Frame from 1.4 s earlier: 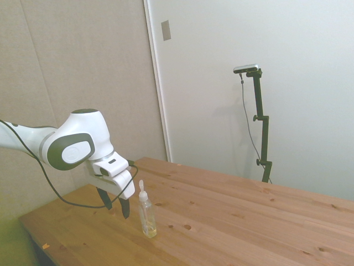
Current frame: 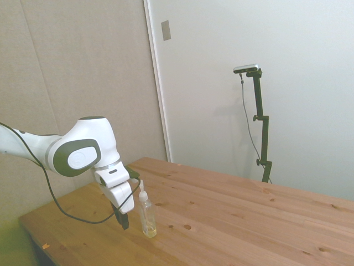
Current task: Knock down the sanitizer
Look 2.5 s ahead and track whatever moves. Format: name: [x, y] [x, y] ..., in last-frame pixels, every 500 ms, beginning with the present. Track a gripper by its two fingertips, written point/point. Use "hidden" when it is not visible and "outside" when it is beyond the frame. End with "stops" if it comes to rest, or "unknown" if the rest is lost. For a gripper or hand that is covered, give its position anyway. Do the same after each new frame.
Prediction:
clear sanitizer pump bottle: [147, 214] [155, 213] [163, 213] [171, 212] stops
robot gripper: [123, 225]/[126, 229] [137, 218]/[140, 221] [152, 211]/[154, 214] [166, 205]/[168, 206] [170, 200]/[172, 201] [171, 197]/[174, 198]

